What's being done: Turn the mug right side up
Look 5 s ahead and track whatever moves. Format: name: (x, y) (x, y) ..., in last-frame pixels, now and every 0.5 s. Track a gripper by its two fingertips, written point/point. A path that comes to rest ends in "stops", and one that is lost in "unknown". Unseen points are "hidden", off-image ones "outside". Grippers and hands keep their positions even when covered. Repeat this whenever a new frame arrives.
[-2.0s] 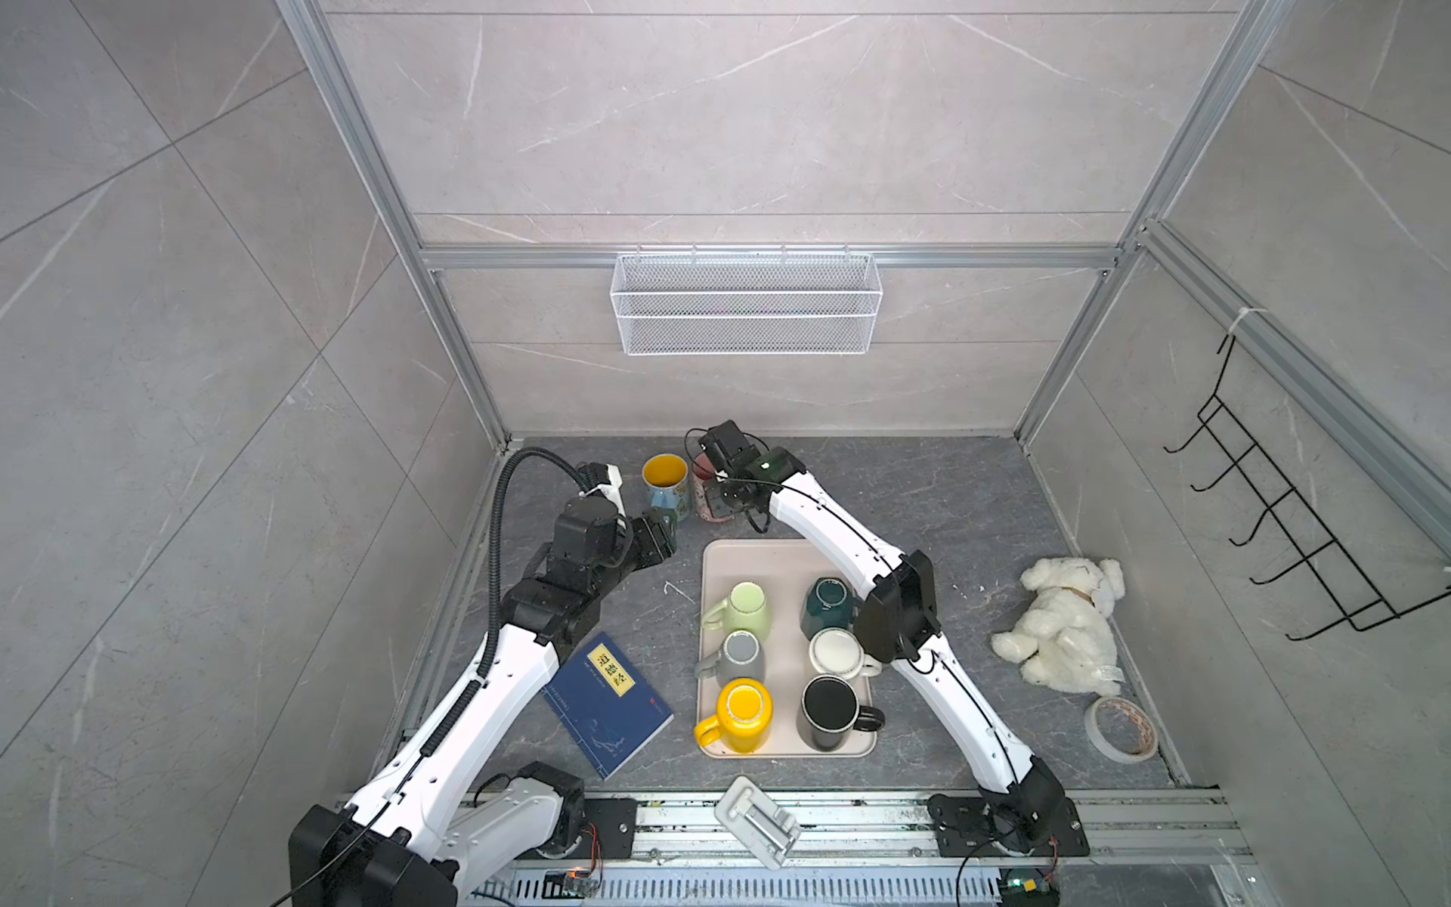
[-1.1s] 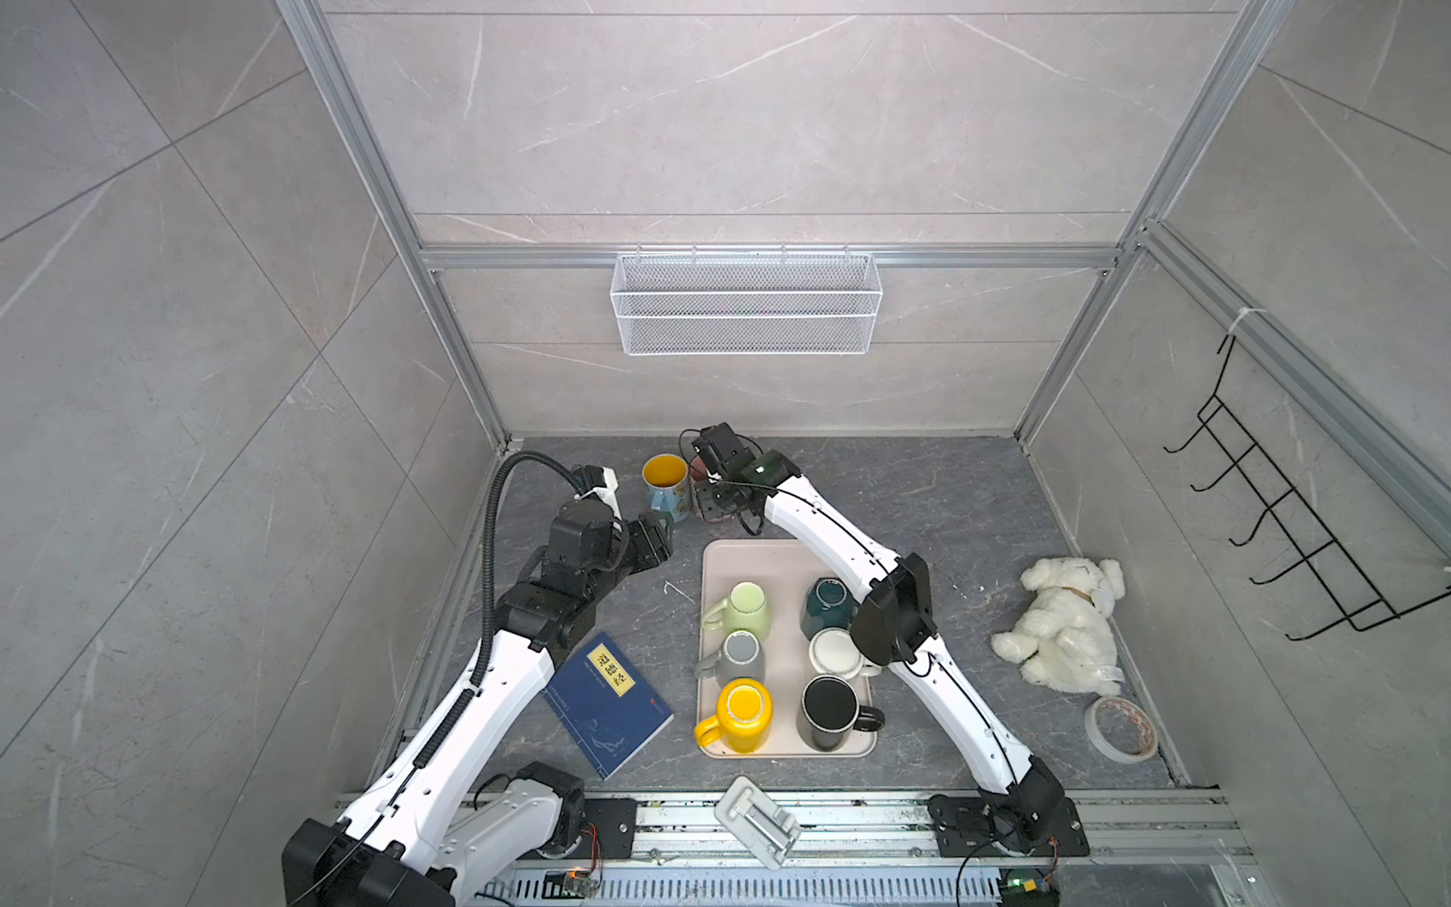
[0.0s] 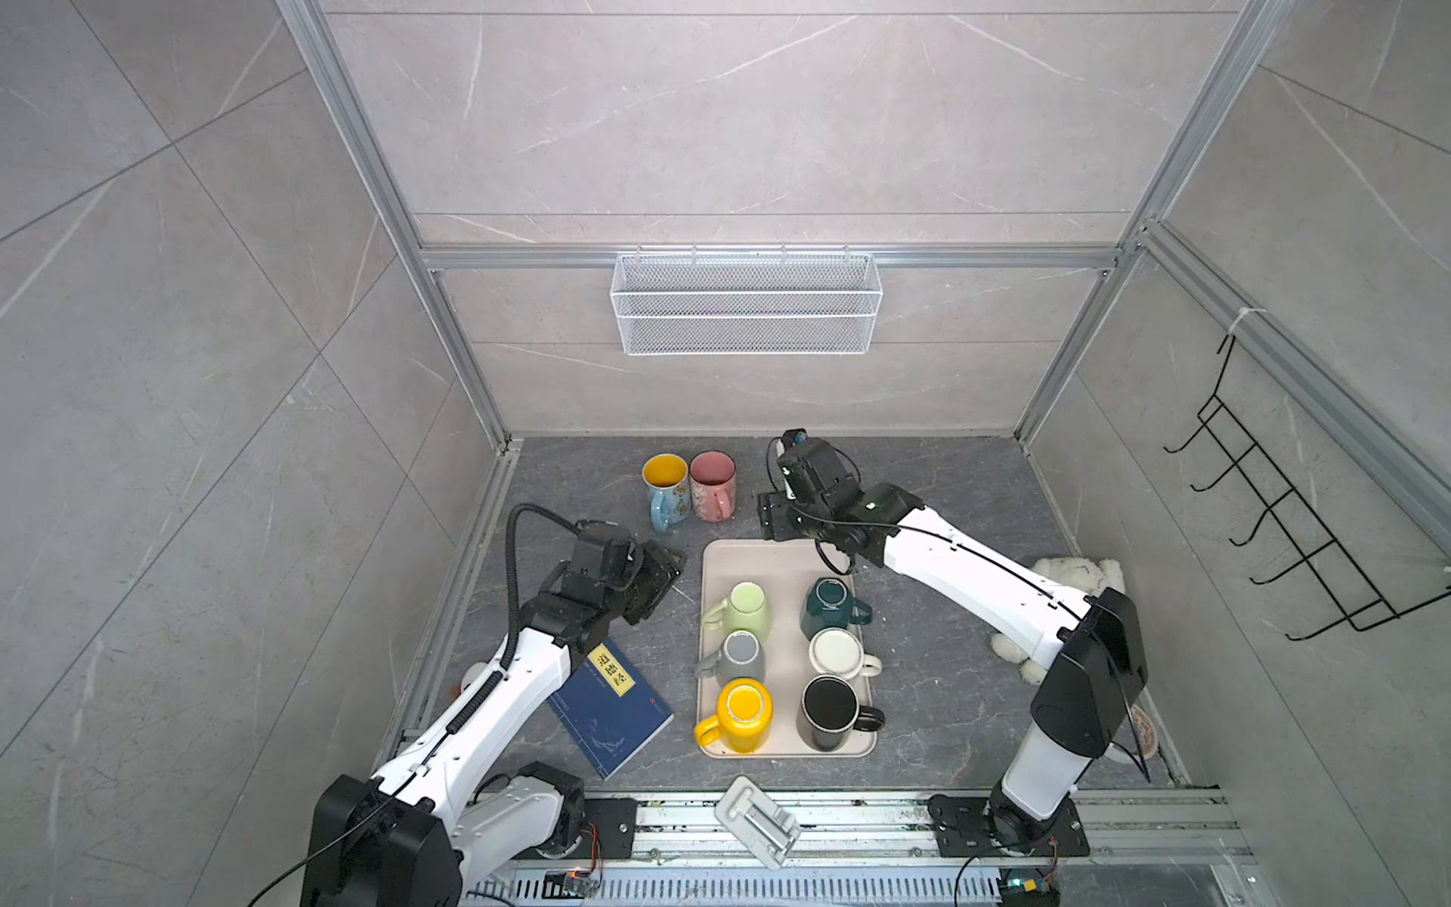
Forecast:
light green mug: (744, 610) (744, 610) (744, 610) (744, 610) (746, 608) (748, 606) (748, 600) (749, 584) (750, 558) (777, 538) (784, 509)
robot's left gripper: (666, 581)/(684, 556) (682, 610)/(689, 580) (696, 618)/(696, 587) (717, 623)/(717, 593) (721, 611)/(721, 589) (725, 604)/(724, 588) (733, 577)/(733, 572) (733, 557)/(734, 552) (763, 521)/(766, 519) (820, 537)/(824, 540) (830, 520)/(835, 523)
robot's right gripper: (760, 510)/(802, 503) (781, 524)/(823, 520) (796, 520)/(839, 518) (797, 520)/(840, 519) (803, 521)/(846, 520) (809, 522)/(852, 522) (816, 524)/(859, 525) (822, 523)/(866, 524) (829, 526)/(855, 526) (817, 512)/(852, 509) (827, 502)/(867, 496)

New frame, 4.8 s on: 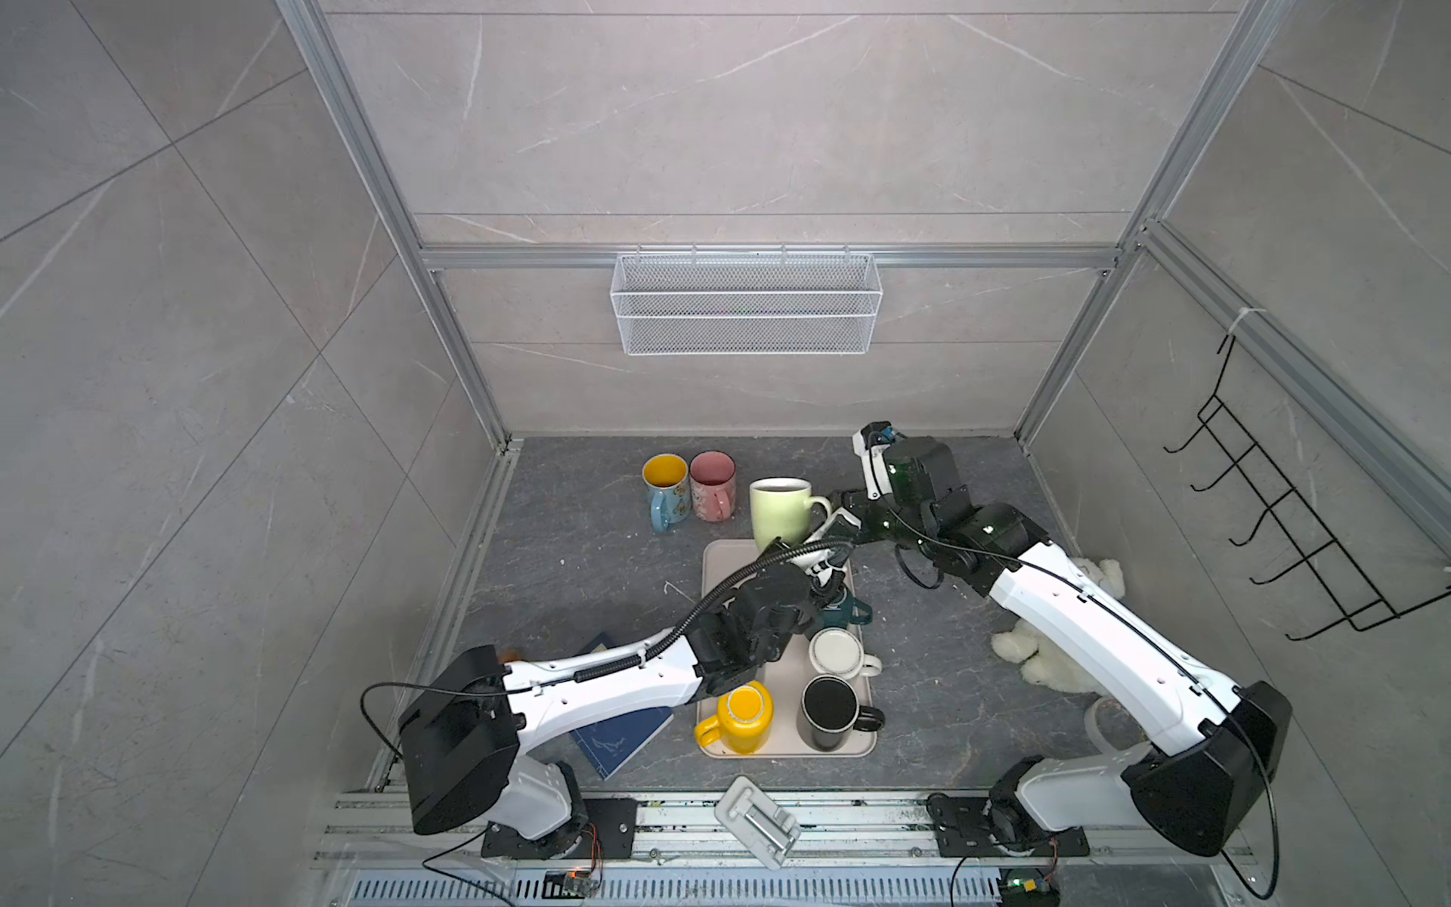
robot's left gripper: (828, 527)/(832, 531) (830, 514)/(834, 517) (832, 508)/(836, 510) (826, 516)/(830, 519) (822, 519)/(826, 521) (822, 518)/(826, 521) (822, 518)/(825, 521) (820, 518)/(824, 521) (813, 516)/(820, 522) (810, 510)/(826, 523) (799, 501)/(821, 515)
robot's right gripper: (822, 504)/(859, 499) (830, 498)/(870, 490) (842, 496)/(882, 486) (839, 481)/(875, 470) (828, 497)/(855, 481) (823, 513)/(838, 499) (818, 515)/(828, 507) (822, 507)/(825, 505) (817, 508)/(820, 505) (816, 510)/(820, 508) (822, 488)/(826, 487)

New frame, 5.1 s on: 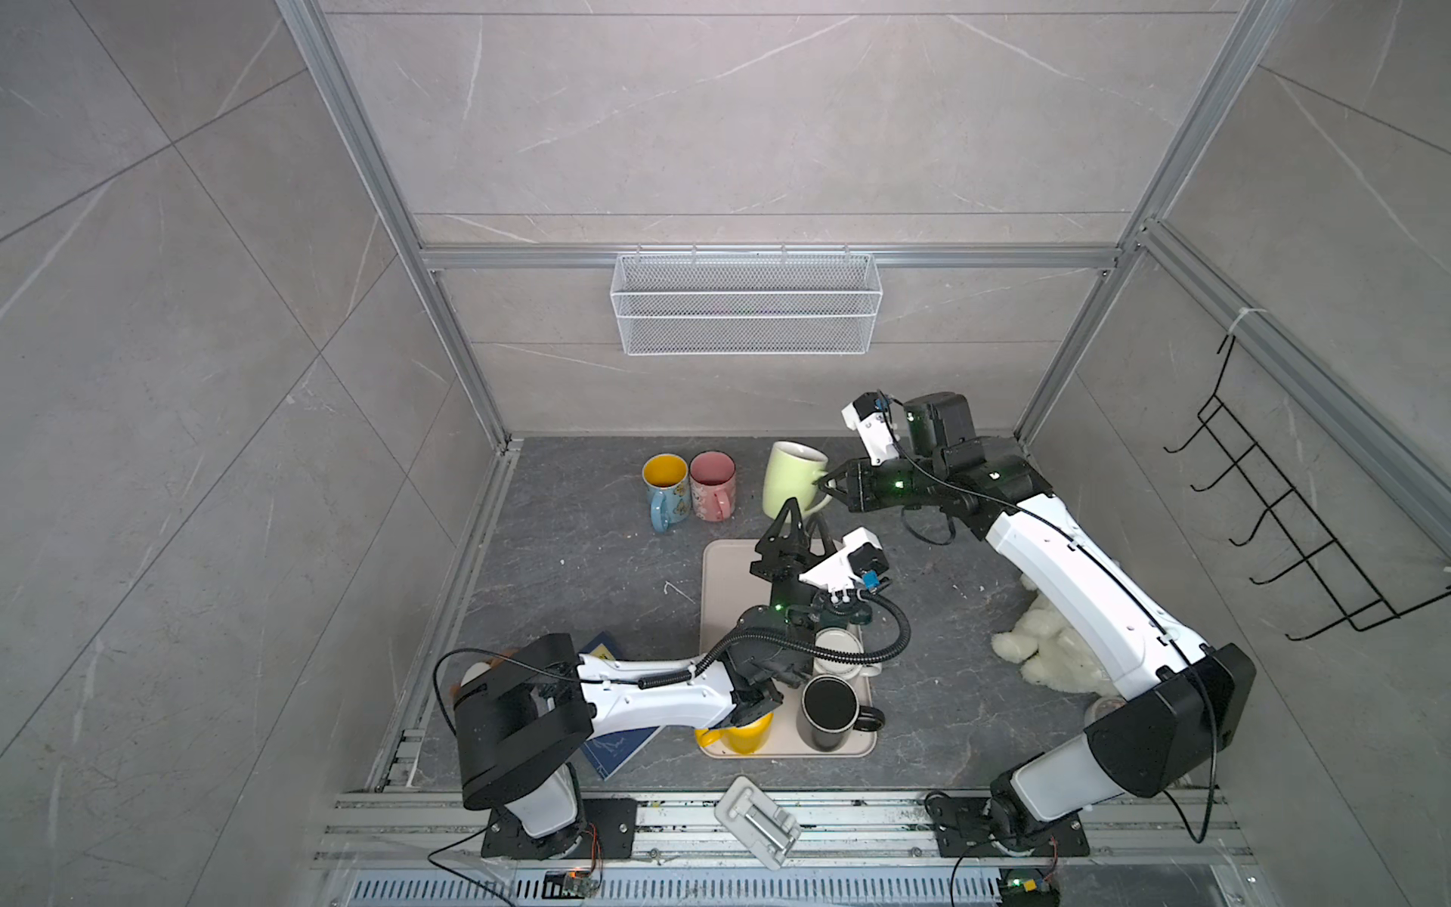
light green mug: (794, 481) (789, 476) (778, 476) (766, 476) (760, 478) (758, 483) stops
robot's left gripper: (794, 498)/(818, 512) (665, 456)/(704, 460) (659, 497)/(697, 497) (669, 511)/(705, 508) (670, 517)/(706, 513) stops
robot's right gripper: (822, 483)/(827, 482) (810, 477)/(816, 477) (787, 480)/(793, 478) (774, 479)/(780, 478) (768, 485)/(774, 484) (767, 488)/(772, 487) (766, 491)/(771, 490) (765, 493)/(771, 492) (764, 500)/(772, 499) (763, 509)/(776, 507) (758, 511)/(771, 509)

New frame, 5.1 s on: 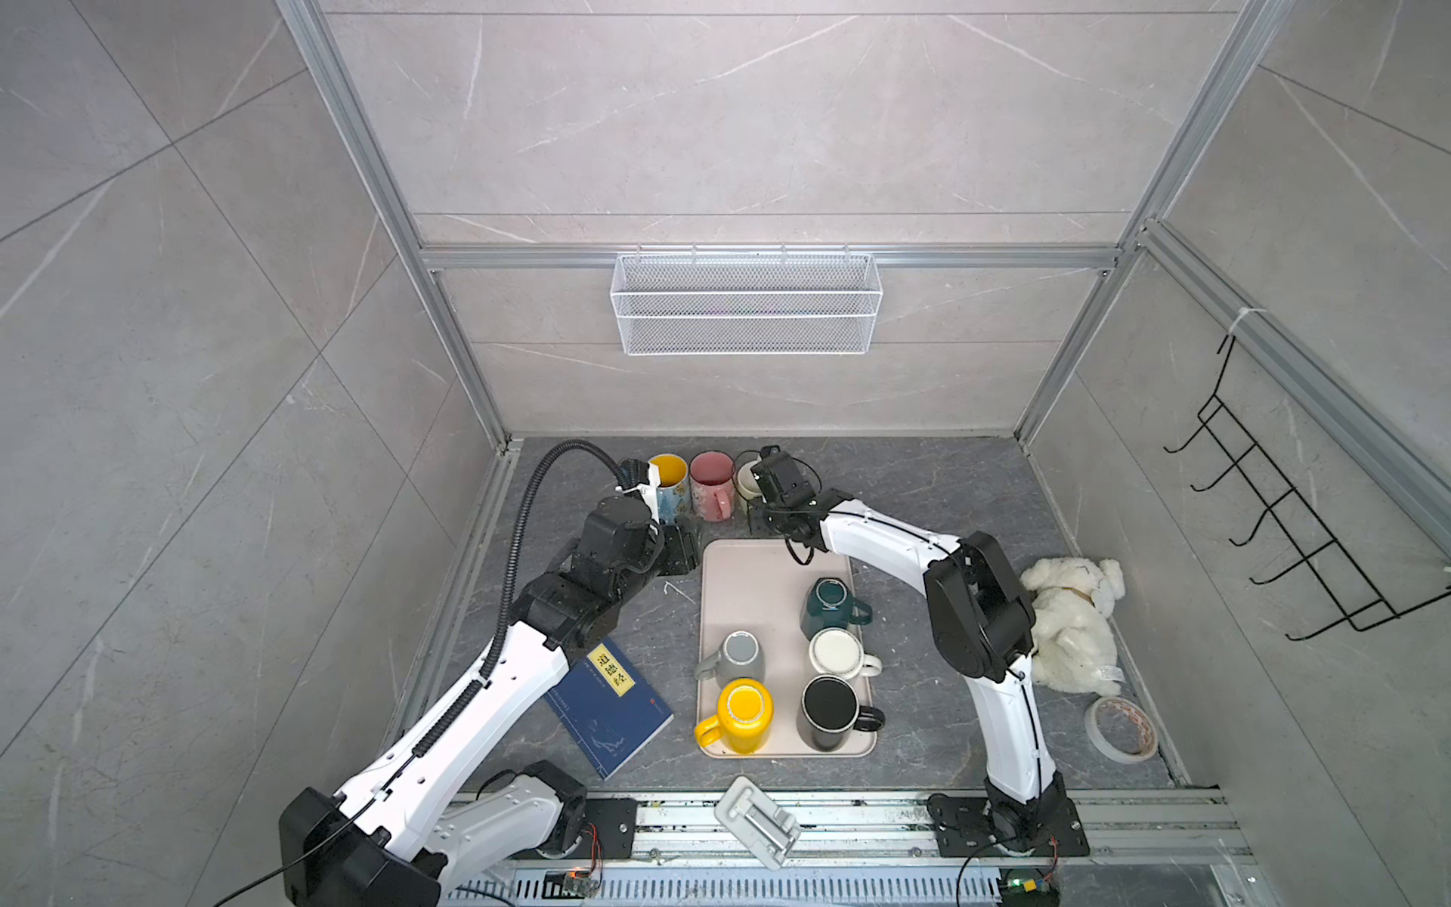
robot's right gripper: (757, 512)/(770, 510) (759, 507)/(781, 504) (796, 501)/(830, 502) (836, 552)/(866, 567) (857, 554)/(880, 584) (858, 564)/(867, 600) (857, 568)/(862, 603) (855, 571)/(860, 606) (855, 579)/(860, 614) (850, 582)/(855, 616) (842, 571)/(846, 598)

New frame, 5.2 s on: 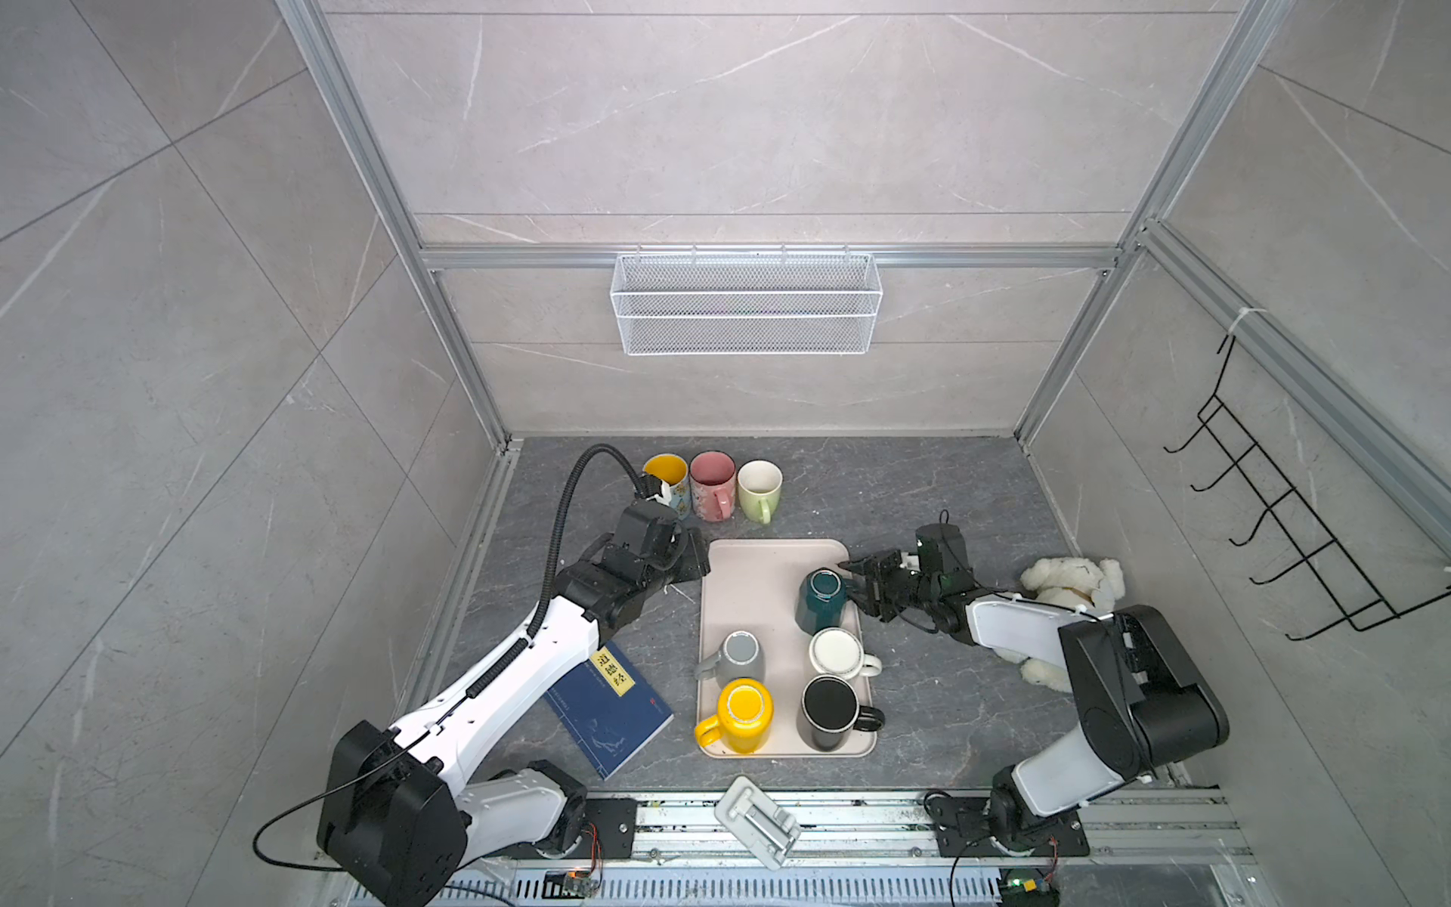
dark teal mug: (823, 601) (821, 599) (824, 597) (829, 592) (833, 582) (828, 574) (833, 565) (831, 515) (822, 497) (815, 491) (812, 490)
robot's left gripper: (671, 547)/(706, 540) (669, 547)/(704, 540) (670, 547)/(704, 540) (670, 547)/(704, 540) (671, 548)/(706, 541) (679, 523)/(714, 519) (690, 479)/(727, 480) (715, 441)/(752, 450) (752, 461)/(783, 475) (761, 481)/(790, 496) (763, 492)/(790, 505)
robot's right gripper: (839, 565)/(842, 589) (836, 565)/(838, 582) (833, 564)/(834, 571) (831, 556)/(831, 560) (824, 544)/(825, 547) (804, 530)/(807, 531) (805, 552)/(809, 550) (791, 525)/(794, 522) (779, 527)/(781, 524) (778, 515)/(780, 512) (776, 515)/(778, 512)

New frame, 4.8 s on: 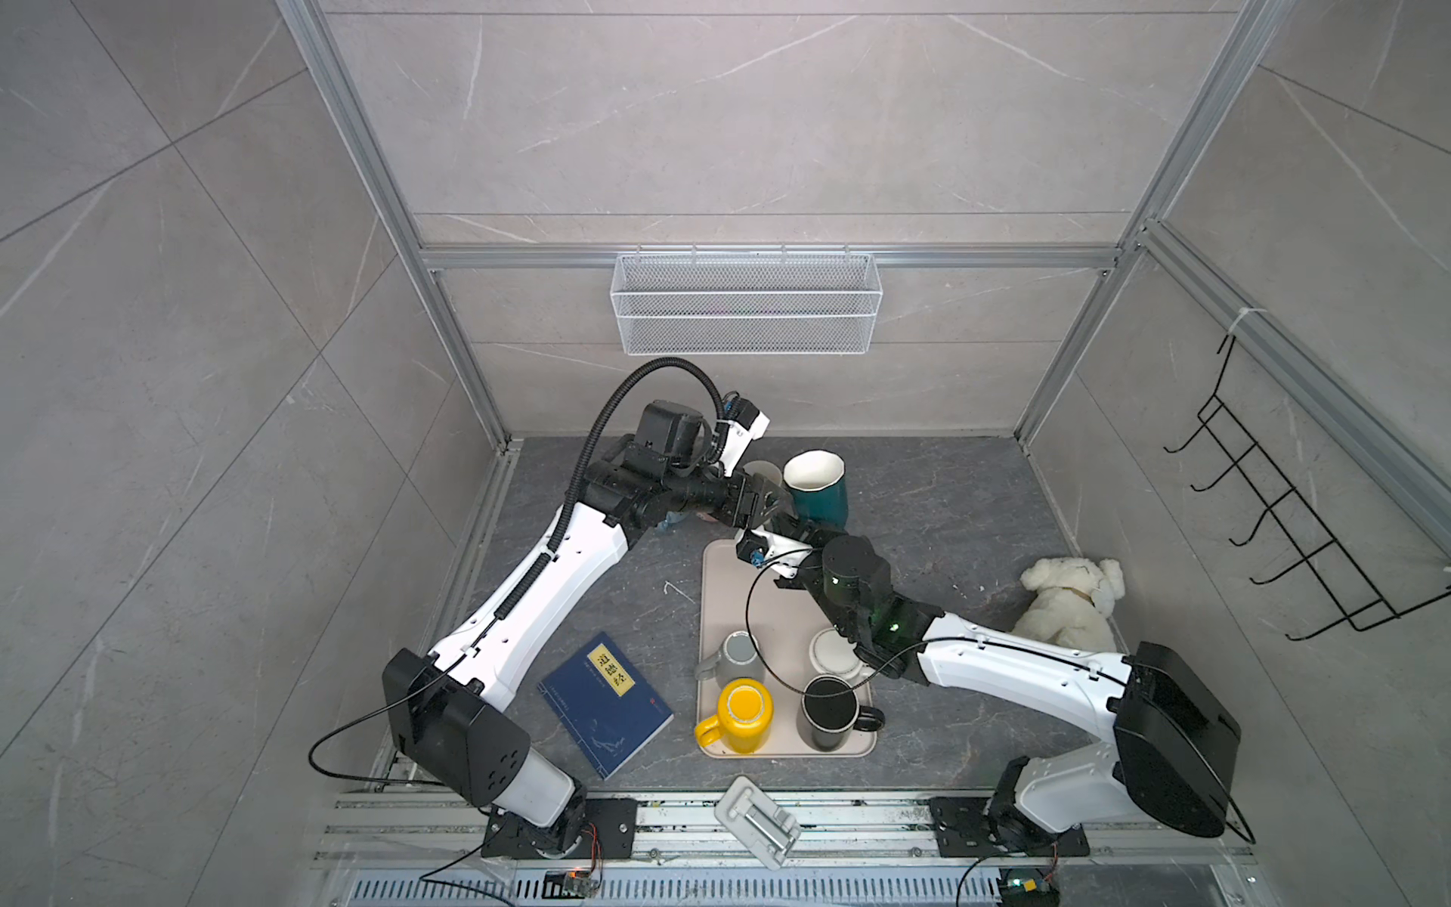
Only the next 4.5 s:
dark teal mug: (814, 490) (810, 491) (805, 492) (802, 492) (799, 492) (794, 493) (789, 494) (782, 494) (775, 498) (795, 490)
robot's left gripper: (763, 489)/(790, 503) (768, 497)/(792, 510) (768, 509)/(787, 519) (765, 515)/(778, 522) (765, 515)/(779, 522) (764, 514)/(772, 519) (762, 515)/(769, 519) (756, 511)/(764, 514) (751, 512)/(759, 515) (779, 503)/(787, 505)
robot's right gripper: (776, 515)/(778, 511) (773, 514)/(775, 511) (770, 516)/(772, 513) (766, 517)/(768, 514) (764, 518)/(766, 515) (763, 519)/(764, 516) (762, 523)/(764, 519) (767, 528)/(780, 511) (808, 525)/(836, 503) (852, 533)/(900, 515)

